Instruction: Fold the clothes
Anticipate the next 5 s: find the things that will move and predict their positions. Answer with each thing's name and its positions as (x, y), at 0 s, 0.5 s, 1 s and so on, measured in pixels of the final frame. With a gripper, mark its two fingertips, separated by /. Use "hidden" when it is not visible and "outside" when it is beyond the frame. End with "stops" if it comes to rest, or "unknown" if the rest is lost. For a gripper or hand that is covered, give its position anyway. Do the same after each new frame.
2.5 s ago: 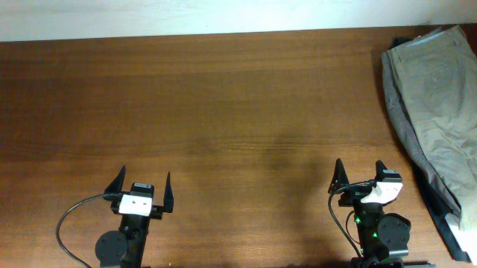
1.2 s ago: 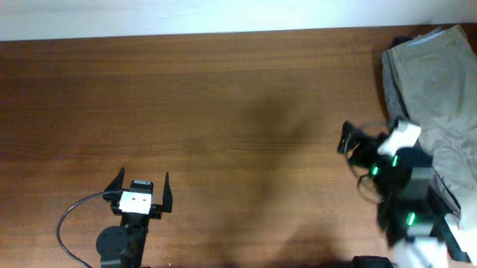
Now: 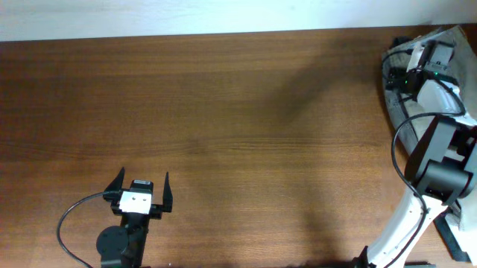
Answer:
khaki shorts: (444, 113) (445, 112) (422, 80) (247, 79) (288, 132) (288, 132) (284, 130) (252, 130) (238, 130) (238, 130) (272, 115)
robot's right gripper: (392, 80)/(420, 83) (406, 81)/(406, 81) outside outside (242, 56)/(285, 35) (197, 127)/(222, 103) (193, 110)/(194, 109) (147, 94)/(159, 79) (330, 91)/(369, 99) (299, 139)/(327, 142) (329, 107)/(329, 107)

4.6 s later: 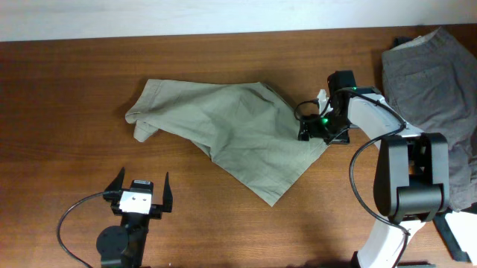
khaki shorts: (238, 130) (281, 112) (281, 113) (281, 113) (281, 113) (281, 113) (263, 116) (238, 119) (240, 120) (252, 119) (225, 118)
robot's left gripper: (121, 169)/(163, 172) (121, 169)/(163, 172) (121, 169)/(163, 172) (130, 165)/(171, 173) (179, 96)/(214, 110) (208, 131)/(208, 131) (149, 132)/(149, 132) (148, 132)/(148, 132) (148, 133)/(148, 133) (106, 82)/(106, 82) (94, 95)/(94, 95)
robot's right gripper: (299, 138)/(325, 141) (348, 61)/(368, 63) (301, 95)/(301, 95) (316, 144)/(316, 144) (354, 149)/(355, 149) (355, 150)/(355, 150) (352, 147)/(355, 148) (316, 123)/(344, 129) (305, 130)/(305, 130) (281, 92)/(281, 92) (183, 131)/(203, 117)

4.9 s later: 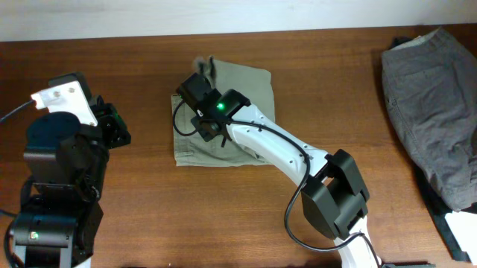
khaki shorts: (225, 118) (227, 121) (224, 119) (216, 114) (174, 101) (81, 75) (72, 95) (70, 105) stops
robot's left gripper: (94, 95)/(94, 95) (118, 106)/(157, 95) (171, 121)/(197, 121) (183, 120)/(202, 120) (69, 56)/(70, 55) (40, 57)/(40, 55) (57, 121)/(57, 119) (43, 141)/(49, 103) (187, 101)/(220, 120) (171, 99)/(210, 118) (137, 169)/(173, 174)
robot's right gripper: (212, 121)/(215, 119) (257, 102)/(257, 102) (293, 120)/(293, 120) (253, 132)/(253, 132) (316, 83)/(317, 83) (319, 83)/(319, 83) (319, 85)/(319, 85) (322, 100)/(322, 100) (363, 187)/(374, 185) (343, 195)/(386, 191) (343, 195)/(386, 191)

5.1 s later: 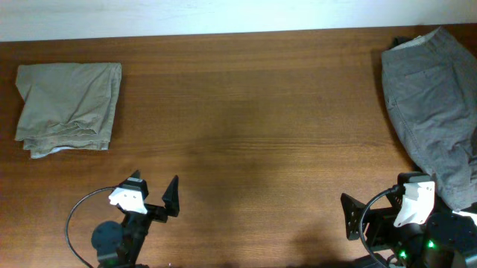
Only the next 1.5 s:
robot's left gripper: (137, 171)/(173, 175) (109, 172)/(150, 168) stops
robot's right gripper: (343, 195)/(385, 191) (343, 195)/(386, 191) (337, 176)/(376, 174) (324, 175)/(358, 172)

